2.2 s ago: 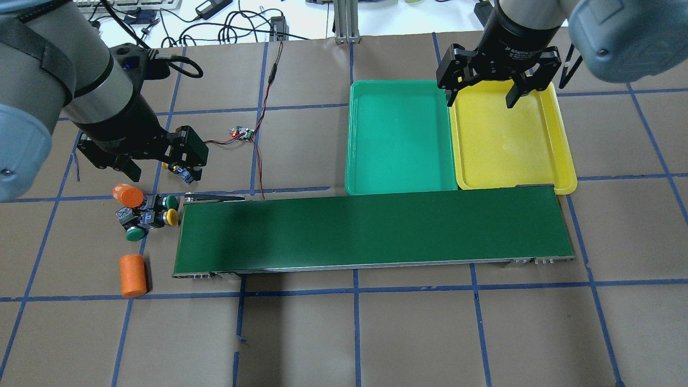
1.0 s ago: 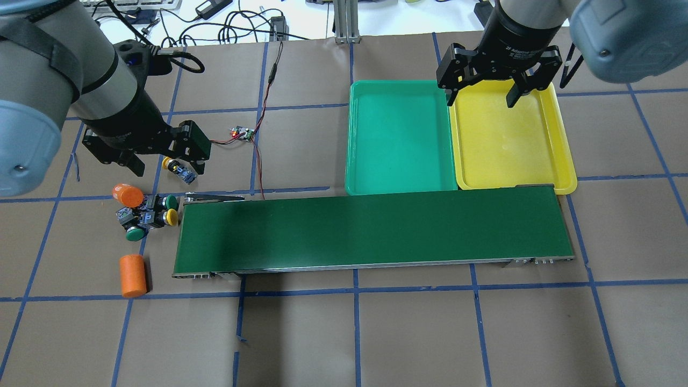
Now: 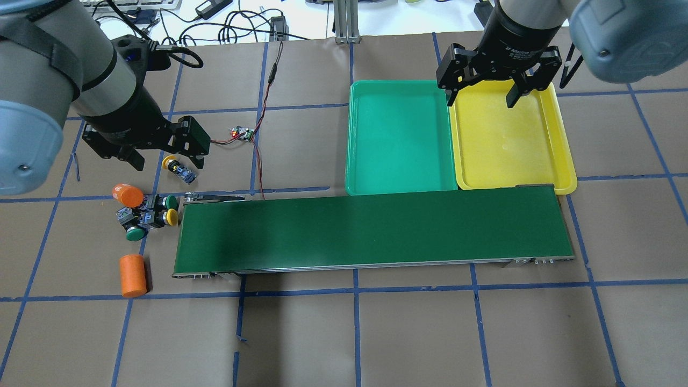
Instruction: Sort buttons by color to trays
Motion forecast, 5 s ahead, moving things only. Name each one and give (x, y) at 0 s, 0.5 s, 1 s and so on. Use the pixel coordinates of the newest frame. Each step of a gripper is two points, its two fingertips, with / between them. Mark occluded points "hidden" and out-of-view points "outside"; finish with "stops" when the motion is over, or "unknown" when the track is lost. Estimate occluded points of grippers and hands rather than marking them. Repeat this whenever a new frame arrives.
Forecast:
orange cylinder with white print: (129, 196) (129, 196) (129, 196) (129, 196) (129, 196) (129, 196) (129, 195) (128, 193) (135, 192) (164, 196) (193, 200)
robot's left gripper: (145, 166)/(200, 164) (144, 165)/(199, 163) (129, 170)/(183, 165) (94, 167)/(141, 162) (81, 166)/(125, 162) (100, 185)/(140, 174) (111, 200)/(150, 187) (121, 202)/(144, 194) (115, 194)/(137, 187) (131, 199)/(154, 185) (186, 209)/(205, 191)

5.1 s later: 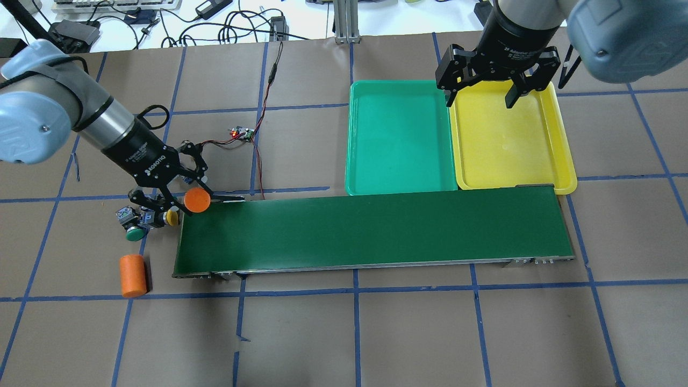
orange cylinder with white print: (198, 201) (214, 211) (217, 215) (219, 217) (223, 219) (228, 219) (236, 219) (244, 218) (251, 218) (259, 218) (267, 217)
robot's left gripper: (193, 213)/(211, 195) (211, 224)/(228, 204) (211, 227)/(225, 206) (217, 228)/(230, 207) (215, 231)/(230, 205) (196, 221)/(215, 189) (92, 205)/(133, 173) (63, 228)/(106, 204) (87, 260)/(127, 239) (92, 280)/(132, 259) (109, 279)/(144, 257)

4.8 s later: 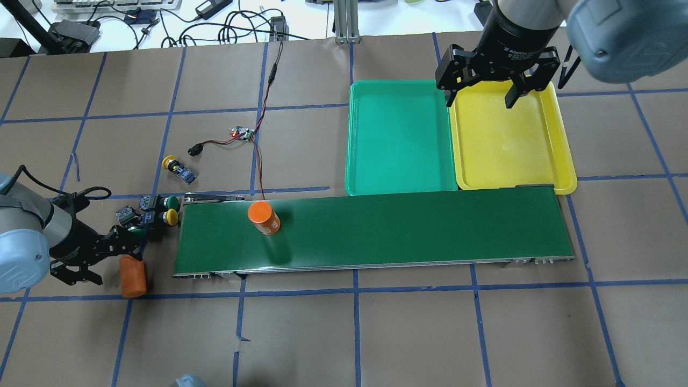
orange cylinder with white print: (264, 217) (272, 217) (281, 217) (288, 216) (296, 216) (305, 216) (314, 215) (322, 215) (330, 215) (336, 214) (346, 214)
plain orange cylinder: (133, 275) (132, 273) (127, 262) (111, 226) (151, 221) (192, 219) (205, 228) (217, 229) (224, 229) (231, 228) (240, 228)
robot's left gripper: (102, 280)/(139, 258) (118, 278)/(149, 257) (117, 264)/(136, 250) (101, 228)/(119, 212) (149, 212)/(165, 194) (181, 225)/(197, 207) (191, 240)/(210, 220) (168, 218)/(200, 187) (99, 207)/(138, 183) (84, 213)/(122, 192) (96, 223)/(132, 203)

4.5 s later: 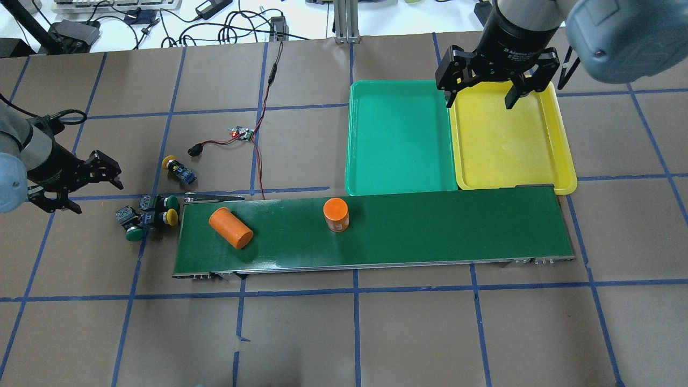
orange cylinder with white print: (337, 214) (347, 214) (357, 213) (367, 213) (376, 212) (385, 212) (393, 212) (402, 211) (410, 211) (418, 210) (428, 210)
plain orange cylinder: (231, 228) (241, 228) (250, 227) (260, 227) (268, 226) (277, 226) (284, 226) (293, 225) (300, 225) (308, 224) (317, 224)
green push button: (130, 224) (128, 224) (126, 224) (124, 225) (140, 209) (157, 194) (178, 212) (192, 230) (200, 231) (207, 230) (216, 230)
robot's left gripper: (85, 214)/(122, 193) (97, 223)/(133, 203) (106, 228)/(138, 210) (116, 225)/(132, 217) (101, 206)/(118, 199) (137, 184)/(156, 180) (180, 217)/(198, 214) (182, 223)/(202, 222) (162, 211)/(203, 208) (143, 175)/(184, 169) (155, 157)/(191, 145)
robot's right gripper: (451, 102)/(506, 104) (453, 102)/(507, 104) (454, 98)/(510, 100) (464, 84)/(522, 84) (472, 93)/(532, 91) (472, 102)/(532, 100) stops

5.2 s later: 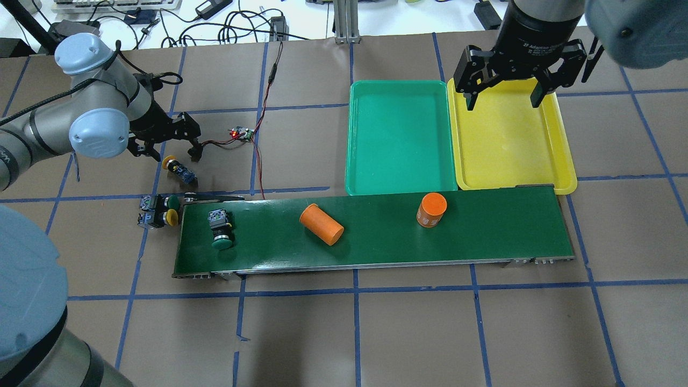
orange cylinder with white print: (432, 210) (439, 209) (447, 209) (456, 208) (463, 208) (473, 207) (481, 207) (490, 206) (498, 206) (507, 205) (513, 205)
plain orange cylinder: (321, 224) (329, 223) (338, 223) (345, 223) (352, 223) (361, 222) (369, 221) (378, 221) (386, 221) (394, 220) (400, 220)
green push button: (220, 230) (228, 229) (236, 229) (243, 229) (250, 228) (259, 228) (267, 227) (275, 227) (283, 227) (292, 226) (298, 226)
yellow push button: (178, 169) (179, 168) (180, 167) (183, 163) (187, 156) (196, 193) (200, 219) (208, 224) (217, 224) (226, 224) (232, 224)
robot's left gripper: (160, 158)/(195, 146) (162, 167)/(196, 154) (170, 174)/(195, 163) (173, 161)/(185, 156) (182, 151)/(194, 146) (194, 194)/(207, 190) (196, 218)/(209, 214) (186, 224)/(214, 217) (153, 192)/(193, 182) (139, 182)/(175, 174) (138, 191)/(173, 187)

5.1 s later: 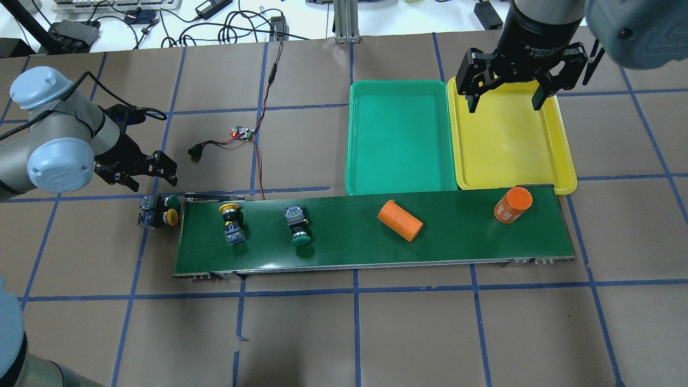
orange cylinder with white print: (513, 205) (524, 204) (536, 203) (544, 203) (552, 202) (558, 204) (567, 209) (575, 214) (581, 217) hidden hidden
plain orange cylinder: (400, 220) (411, 220) (422, 219) (430, 219) (437, 218) (444, 218) (454, 218) (465, 218) (474, 218) (483, 218) (491, 217)
green push button: (298, 226) (308, 225) (319, 225) (327, 224) (334, 224) (341, 223) (350, 223) (360, 223) (369, 222) (378, 222) (387, 221)
yellow push button: (232, 224) (243, 223) (253, 223) (261, 223) (268, 222) (275, 221) (285, 221) (294, 221) (303, 220) (312, 220) (320, 220)
green push button: (159, 202) (159, 202) (159, 202) (158, 200) (153, 190) (158, 186) (177, 199) (196, 211) (212, 220) (221, 220) (229, 220)
robot's left gripper: (138, 192)/(173, 189) (141, 196)/(176, 193) (143, 201)/(177, 198) (145, 205)/(173, 202) (136, 188)/(166, 180) (163, 191)/(191, 173) (187, 223)/(212, 198) (197, 234)/(219, 206) (190, 227)/(216, 194) (156, 190)/(190, 161) (120, 193)/(160, 177)
robot's right gripper: (473, 108)/(532, 106) (473, 109)/(532, 108) (473, 114)/(532, 113) (474, 117)/(533, 115) (476, 121)/(535, 119) (481, 152)/(541, 150) (474, 173)/(532, 172) (463, 199)/(517, 197) (456, 216)/(506, 213) (452, 220)/(499, 215) (452, 220)/(499, 215)

